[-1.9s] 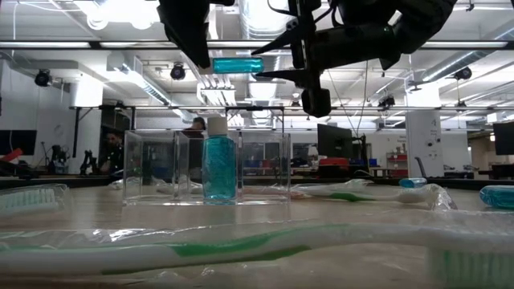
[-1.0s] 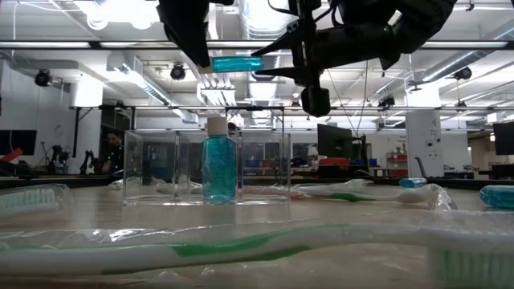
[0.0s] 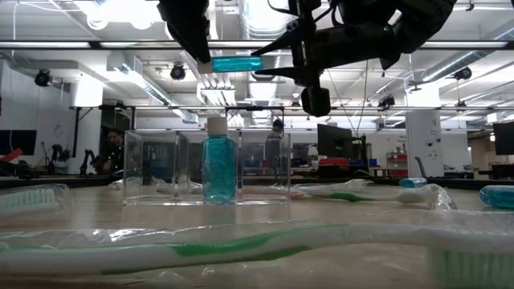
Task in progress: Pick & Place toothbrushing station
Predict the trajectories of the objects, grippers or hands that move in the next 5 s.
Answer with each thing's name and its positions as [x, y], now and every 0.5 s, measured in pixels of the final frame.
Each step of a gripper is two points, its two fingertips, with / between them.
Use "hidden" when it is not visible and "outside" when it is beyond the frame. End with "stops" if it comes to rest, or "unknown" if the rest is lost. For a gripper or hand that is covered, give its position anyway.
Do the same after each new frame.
blue mouthwash bottle: [230, 64] [229, 57] [227, 50] [227, 43] [227, 35] [227, 27] [227, 27] [227, 27] [225, 14] stops
robot's left gripper: [206, 67]/[205, 60] [206, 68]/[204, 61] [207, 48]/[209, 41] [199, 18]/[202, 9] [194, 26]/[194, 19] [172, 41]/[171, 31] [177, 34]/[173, 15] [179, 35]/[176, 15] [189, 28]/[187, 12] [192, 16]/[190, 1] [192, 9]/outside
robot's right gripper: [251, 58]/[253, 71] [249, 55]/[252, 68] [249, 55]/[252, 68] [246, 25]/[246, 38] [248, 26]/[248, 38] [248, 25]/[248, 38] [248, 25]/[248, 38] [248, 26]/[248, 38] [245, 12]/[244, 24] stops

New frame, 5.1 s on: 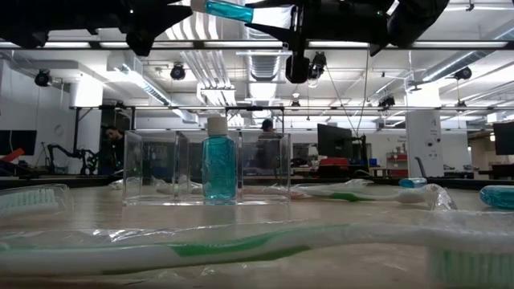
robot's left gripper: [192, 9]/outside [198, 9]/outside [211, 15]/outside [206, 5]/outside [206, 5]/outside [205, 5]/outside outside stops

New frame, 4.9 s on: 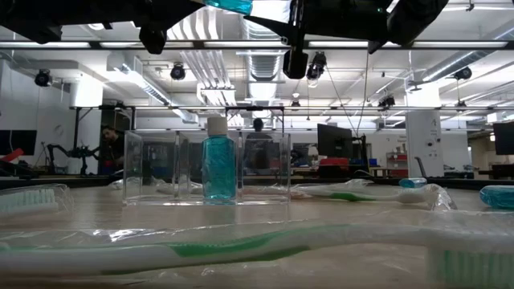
blue mouthwash bottle: [222, 2] [222, 2] [222, 1] [223, 0] [223, 0] hidden [205, 44] [199, 56] [195, 98] [192, 121] [189, 144]
robot's left gripper: outside outside outside outside outside [202, 8]/outside [186, 33]/[184, 23] [189, 42]/[188, 33] [189, 80]/[188, 72] [186, 116]/[184, 110] [193, 106]/[189, 97]
robot's right gripper: [244, 3]/[243, 16] [244, 0]/[243, 19] outside/[243, 19] [244, 1]/[243, 20] [244, 4]/[243, 23] [244, 3]/[243, 21] outside/[248, 6] outside/[248, 8] outside/[248, 9] outside/[248, 15] outside/[248, 18]

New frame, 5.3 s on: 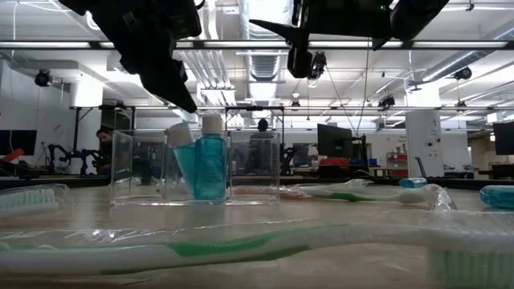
robot's left gripper: [194, 104]/[189, 95] [227, 49]/[226, 42] outside outside outside outside outside [169, 19]/[174, 11] [169, 56]/[175, 50] [169, 63]/[175, 58] [165, 78]/[169, 74]
robot's right gripper: [249, 1]/[248, 20] outside/[252, 4] outside/[305, 10] [335, 29]/[338, 36] [357, 24]/[359, 32] [359, 12]/[361, 23] [348, 6]/[352, 30] [338, 16]/[342, 46] outside/[326, 23] outside outside

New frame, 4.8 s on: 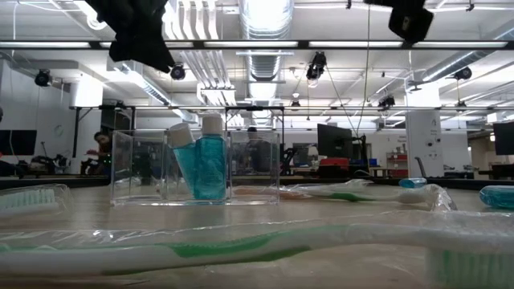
robot's left gripper: [168, 70]/[172, 65] [168, 78]/[170, 74] [171, 75]/[170, 73] [179, 48]/[176, 43] [170, 25]/[168, 20] [173, 14]/[171, 9] stops
robot's right gripper: outside outside outside/[437, 10] [501, 23]/[512, 57] outside outside outside outside outside outside outside

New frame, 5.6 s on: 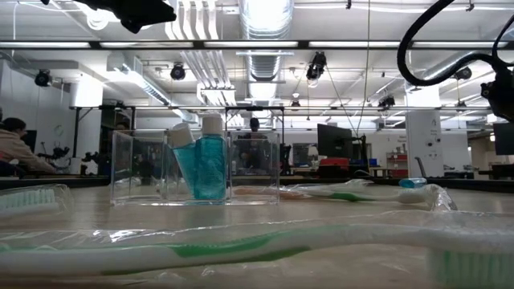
robot's left gripper: [173, 15]/[171, 9] [174, 16]/[172, 10] [175, 18]/[172, 12] [177, 22]/[175, 17] [173, 12]/[170, 7] [144, 28]/[139, 22] [138, 28]/[134, 22] stops

